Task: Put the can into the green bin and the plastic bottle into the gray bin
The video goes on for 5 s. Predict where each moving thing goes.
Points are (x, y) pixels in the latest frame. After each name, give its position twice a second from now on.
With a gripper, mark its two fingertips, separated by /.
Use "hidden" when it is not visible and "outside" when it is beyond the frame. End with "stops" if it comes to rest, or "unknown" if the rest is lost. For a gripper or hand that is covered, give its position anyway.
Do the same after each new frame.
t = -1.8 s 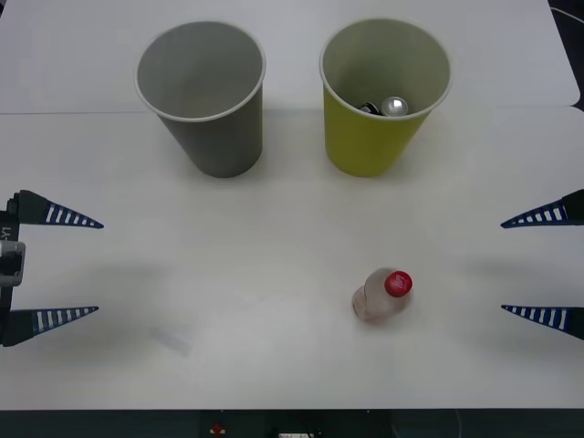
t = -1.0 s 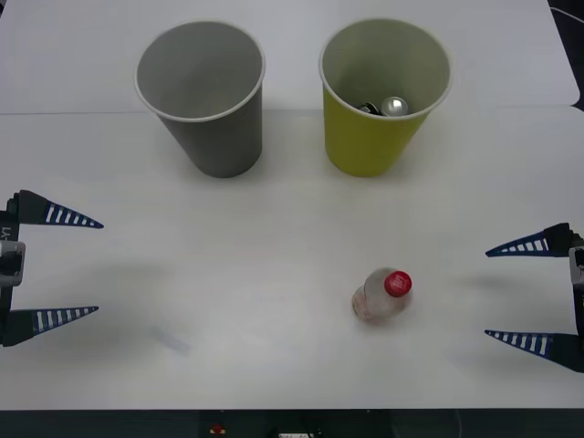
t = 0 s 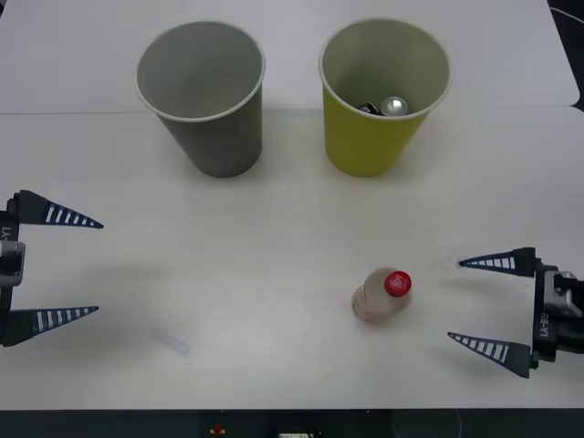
clear plastic bottle with red cap: (381, 295) (381, 295) (381, 295) (381, 295) (382, 292) (393, 287) (419, 283) (448, 275) (441, 250) (434, 224) (390, 159)
robot's right gripper: (453, 333)/(461, 268) (422, 334)/(433, 270) (388, 326)/(402, 263) (369, 318)/(384, 256) (366, 291)/(371, 273) (367, 290)/(370, 277) (403, 282)/(406, 268) (427, 276)/(431, 261) (429, 262)/(435, 246) (412, 227)/(418, 210) (362, 158)/(369, 142)

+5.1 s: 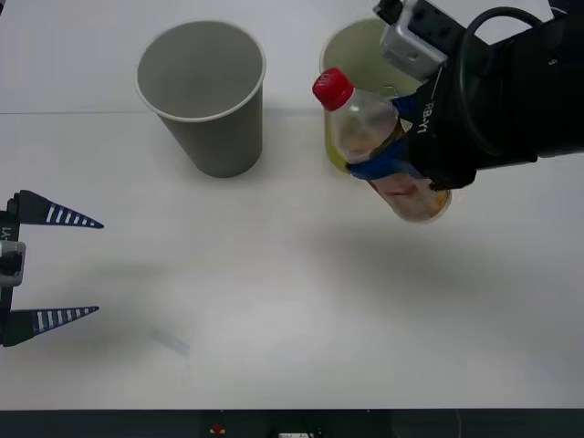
clear plastic bottle with red cap: (383, 149) (324, 82) (265, 29) (233, 18) (205, 12) (198, 30) (198, 71) (206, 115) stops
robot's right gripper: (353, 148)/(360, 132) (291, 72)/(299, 57) (230, 6)/outside outside outside outside (137, 15)/outside (134, 13)/outside outside (190, 30)/outside (251, 108)/(291, 42)

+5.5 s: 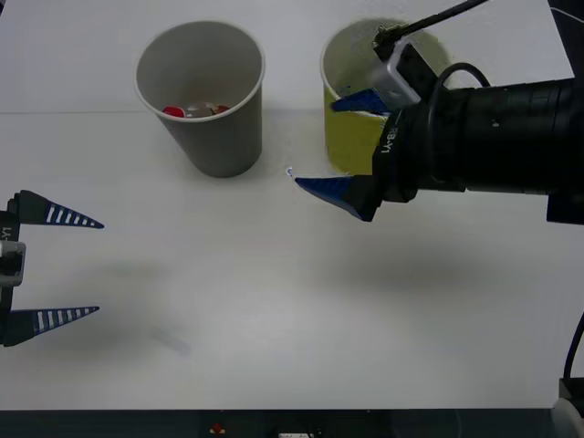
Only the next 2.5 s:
robot's right gripper: (301, 175)/(333, 108) (351, 231)/(373, 162) (397, 270)/(411, 200) (445, 297)/(450, 224) (495, 303)/(494, 227) (508, 304)/(505, 227)

